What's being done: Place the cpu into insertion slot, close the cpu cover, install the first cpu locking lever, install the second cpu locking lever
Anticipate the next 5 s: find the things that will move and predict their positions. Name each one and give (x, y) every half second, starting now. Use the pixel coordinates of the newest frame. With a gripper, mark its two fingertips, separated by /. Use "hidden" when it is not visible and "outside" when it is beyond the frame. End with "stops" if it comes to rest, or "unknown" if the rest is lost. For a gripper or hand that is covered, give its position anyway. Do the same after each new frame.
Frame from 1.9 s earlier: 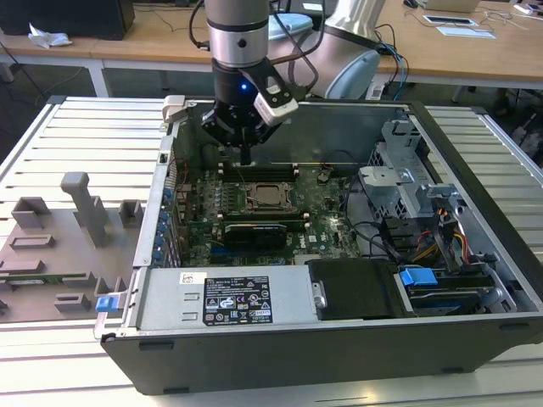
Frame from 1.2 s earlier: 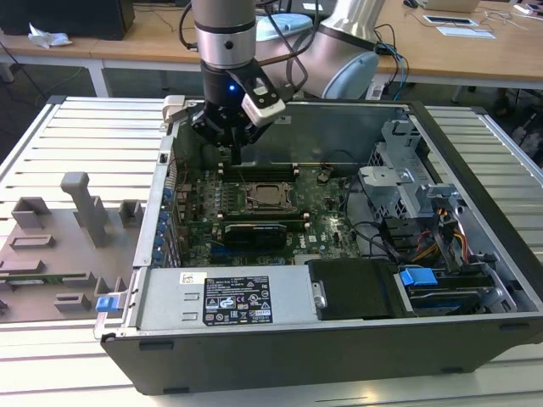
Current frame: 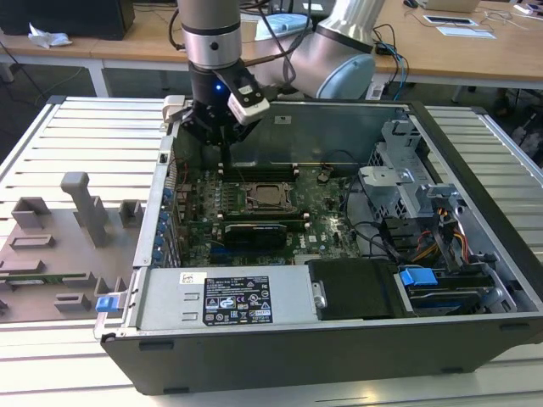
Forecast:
metal cpu locking lever: (241, 176) (245, 174) (248, 174) (252, 175) (256, 175) (260, 176) (263, 176) stops
gripper: (227, 161)/(226, 161) (239, 161)/(238, 161) (246, 161)/(245, 161) (246, 162)/(245, 162) (246, 163)/(245, 163) (246, 168)/(246, 168) (249, 171)/(249, 171) (249, 175)/(249, 175) (249, 178)/(249, 178) (250, 180)/(250, 180) (256, 179)/(256, 179)

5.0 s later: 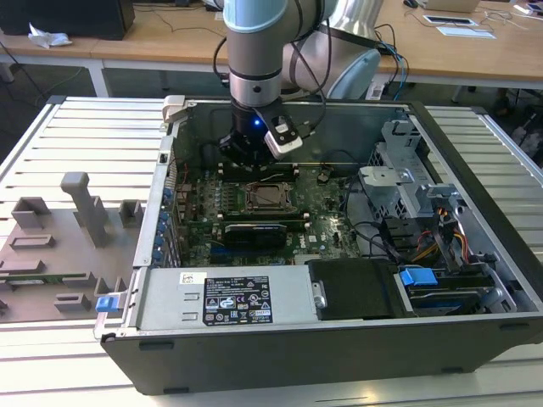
gripper: (256, 179)/(256, 179) (262, 179)/(262, 179) (266, 179)/(266, 179) (267, 180)/(267, 180) (269, 180)/(268, 180) (272, 180)/(272, 180) (273, 181)/(273, 182) stops

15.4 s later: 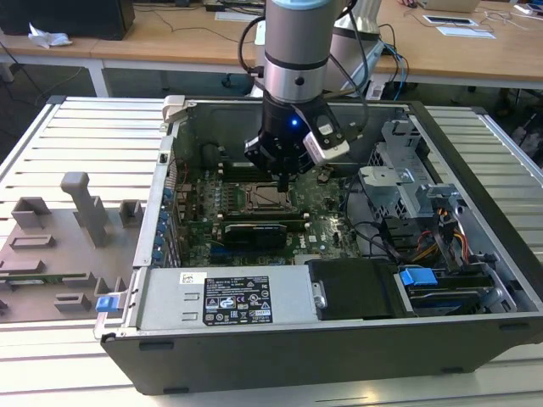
gripper: (283, 189)/(282, 189) (282, 193)/(282, 193) (282, 197)/(282, 197) (280, 197)/(280, 197) (273, 200)/(272, 200) (262, 205)/(262, 205) (258, 210)/(257, 210) (256, 214)/(256, 214) (253, 216)/(252, 216) stops

